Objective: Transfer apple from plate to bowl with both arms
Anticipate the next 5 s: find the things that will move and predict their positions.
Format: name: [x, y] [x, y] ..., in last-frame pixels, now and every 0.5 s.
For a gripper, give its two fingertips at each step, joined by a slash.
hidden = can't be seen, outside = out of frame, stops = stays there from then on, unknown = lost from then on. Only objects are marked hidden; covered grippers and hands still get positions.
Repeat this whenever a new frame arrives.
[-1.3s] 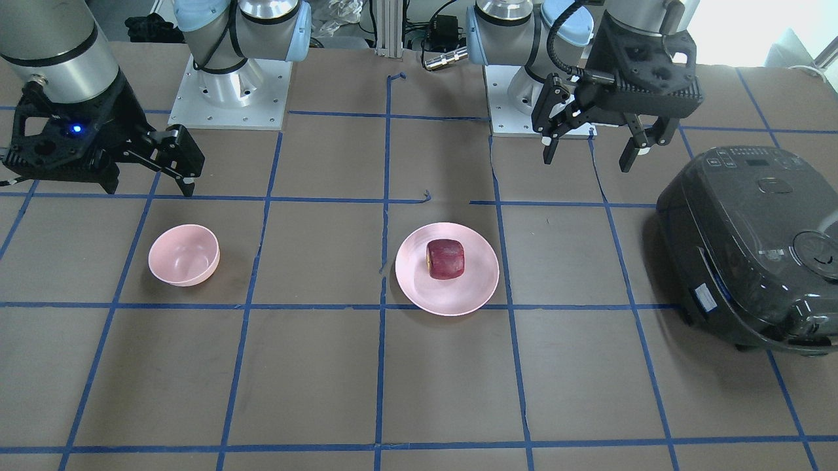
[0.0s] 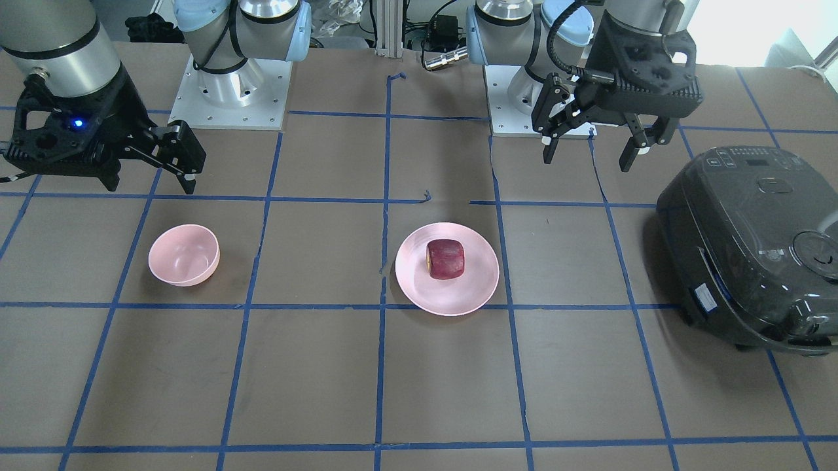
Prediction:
small pink bowl: [183, 255] [183, 255] [183, 255] [183, 255] [183, 255] [183, 255] [183, 255] [183, 255] [183, 255] [186, 255] [221, 253]
robot's left gripper: [619, 168]/[549, 161] [619, 168]/[549, 161] [618, 168]/[549, 162] [618, 168]/[549, 161] [610, 178]/[541, 170] [562, 209]/[499, 203] [498, 243]/[443, 247] [476, 252]/[429, 258] [471, 253]/[426, 260] [463, 256]/[429, 261] [461, 258]/[425, 263]
robot's right gripper: [189, 189]/[119, 186] [187, 189]/[116, 185] [186, 188]/[115, 184] [188, 189]/[117, 185] [184, 192]/[113, 188] [165, 221]/[96, 215] [168, 248]/[109, 242] [165, 254]/[112, 253] [182, 251]/[134, 250] [188, 249]/[146, 249] [175, 250]/[167, 249]

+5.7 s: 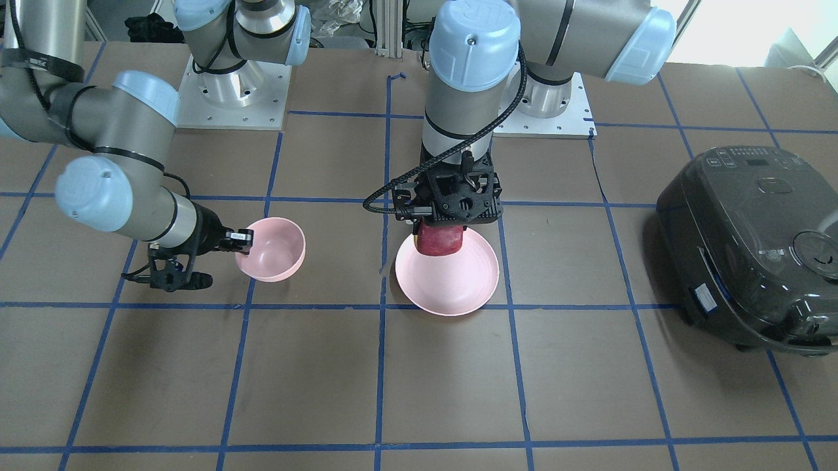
dark red apple: [440, 235] [425, 234] [409, 232] [368, 222] [347, 231] [336, 238] [333, 244] stops
small pink bowl: [271, 250] [298, 246] [324, 242] [328, 248] stops
robot's left gripper: [460, 226]/[418, 230] [456, 227]/[415, 232] [423, 217]/[385, 229] [379, 209]/[345, 226] [361, 215]/[328, 232] [348, 228]/[317, 245] [345, 233]/[315, 249] [350, 233]/[313, 253] [358, 236]/[312, 251] [397, 208]/[342, 212] [467, 174]/[403, 169]
robot's right gripper: [246, 248]/[244, 248] [283, 242]/[280, 242] [301, 240]/[299, 240] [303, 251]/[276, 249] [215, 261]/[163, 255] [157, 251]/[95, 242] [178, 221]/[111, 216] [207, 213]/[139, 211] [200, 212]/[132, 208] [190, 204]/[120, 197] [198, 190]/[128, 185]

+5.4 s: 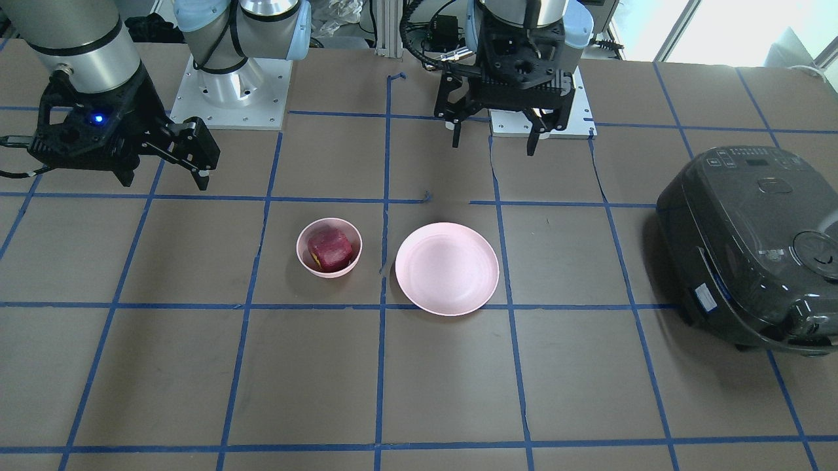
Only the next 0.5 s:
robot's left gripper: [525, 152]/[457, 145] [574, 166]/[508, 159]

